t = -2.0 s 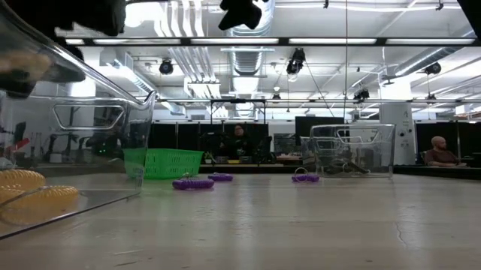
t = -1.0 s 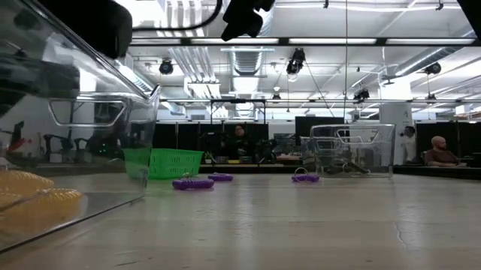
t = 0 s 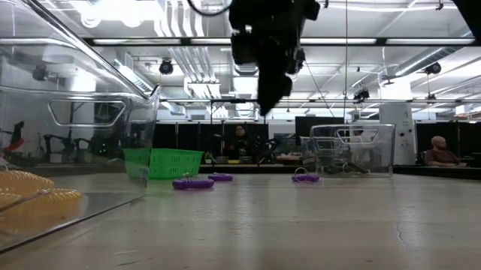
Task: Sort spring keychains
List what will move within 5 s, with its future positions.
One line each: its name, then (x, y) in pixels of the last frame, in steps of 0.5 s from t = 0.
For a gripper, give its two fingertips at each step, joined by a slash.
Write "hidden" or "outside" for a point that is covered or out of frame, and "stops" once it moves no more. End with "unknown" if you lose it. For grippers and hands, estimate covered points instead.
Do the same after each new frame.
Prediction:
purple spring keychain: (305, 178) (305, 178) (306, 178) (306, 178) (275, 155) hidden hidden hidden hidden hidden hidden
clear plastic bin: (352, 151) (357, 151) (365, 151) (368, 151) stops
robot's right gripper: (259, 102)/(261, 114) (287, 152)/(295, 158) (296, 164)/(302, 168) (304, 184)/(309, 186) (282, 166)/(282, 166) (226, 80)/(226, 80) outside outside outside outside outside

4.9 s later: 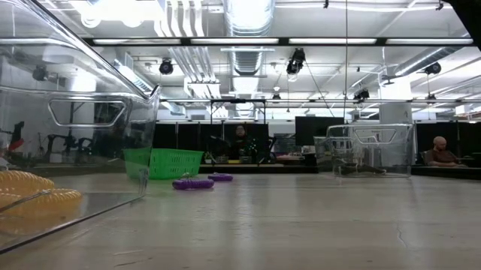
robot's left gripper: outside outside outside outside outside outside outside outside outside (154, 8)/(154, 8) (153, 68)/(153, 68)

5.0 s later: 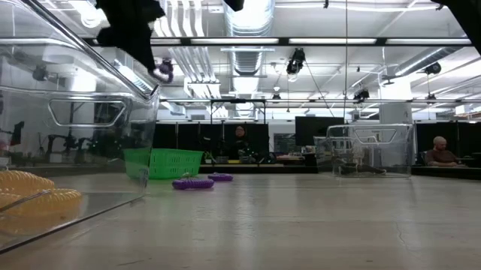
purple spring keychain: (161, 72) (165, 120) (164, 145) hidden hidden hidden hidden hidden hidden hidden hidden
purple spring keychain: (220, 177) (220, 177) (220, 177) (220, 177) (220, 177) (220, 177) (220, 177) (220, 177) (221, 177) (223, 176) (226, 153)
robot's left gripper: (153, 68)/(153, 68) (160, 113)/(160, 113) (158, 147)/(158, 147) (162, 143)/(166, 143) (161, 130)/(168, 129) (167, 75)/(174, 70) (164, 56)/(171, 49) stops
robot's right gripper: outside outside outside outside outside (209, 44)/(214, 67) (218, 110)/(230, 120) (224, 149)/(229, 154) (222, 173)/(221, 171) (224, 185)/(224, 184) (214, 149)/(214, 149)

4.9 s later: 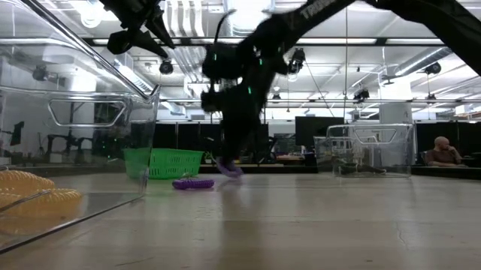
purple spring keychain: (229, 168) (213, 93) (198, 18) hidden hidden hidden hidden hidden hidden (177, 36) (172, 79)
robot's left gripper: (166, 54)/(173, 47) (167, 53)/(173, 47) (175, 30)/(179, 25) outside outside outside outside outside outside (183, 11)/(183, 11) (174, 78)/(174, 78)
robot's right gripper: (225, 170)/(225, 170) (198, 83)/(198, 83) (191, 11)/(191, 11) outside outside outside outside outside outside outside outside

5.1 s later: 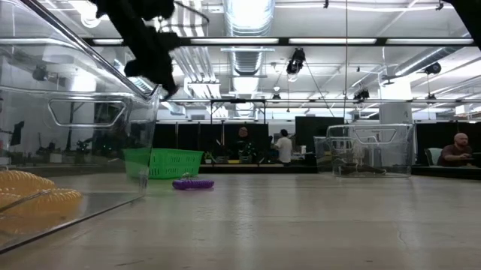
purple spring keychain: (170, 93) (168, 141) hidden hidden hidden hidden hidden hidden hidden hidden hidden
purple spring keychain: (193, 184) (193, 184) (193, 184) (193, 184) (193, 184) (193, 184) (193, 184) (193, 184) (202, 182) (211, 180) (209, 125)
robot's left gripper: (173, 90)/(173, 90) (170, 135)/(170, 135) (162, 155)/(163, 155) (171, 132)/(180, 129) (179, 68)/(187, 62) (166, 23)/(173, 13) (163, 18)/(169, 8) stops
robot's right gripper: outside outside outside outside (202, 17)/(211, 35) (208, 68)/(220, 83) (207, 124)/(221, 134) (205, 162)/(219, 168) (205, 185)/(217, 188) (219, 188)/(219, 189) (201, 115)/(201, 115)

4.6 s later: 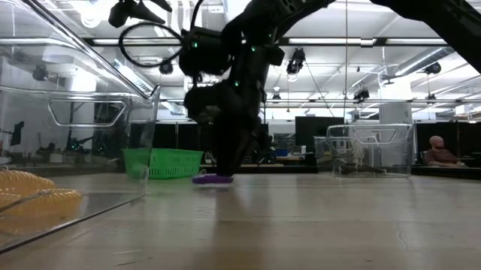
purple spring keychain: (213, 179) (209, 112) (205, 44) (209, 17) (216, 15) (216, 14) (213, 12) (208, 15) (198, 37) (175, 79) (161, 121)
robot's left gripper: (163, 20)/(169, 10) (163, 20)/(169, 10) outside outside (189, 4)/outside (204, 24)/(209, 11) (201, 18)/(204, 11) (201, 20)/(201, 20) (192, 32)/(192, 32) (168, 67)/(168, 67) (155, 116)/(155, 116)
robot's right gripper: (223, 183)/(223, 183) (192, 95)/(192, 95) (179, 19)/(179, 19) (219, 26)/(219, 26) (221, 17)/(221, 17) (221, 16)/(221, 16) (218, 13)/(218, 13) (211, 4)/(211, 4) (195, 1)/(203, 5) outside/(207, 7) outside/(207, 6)

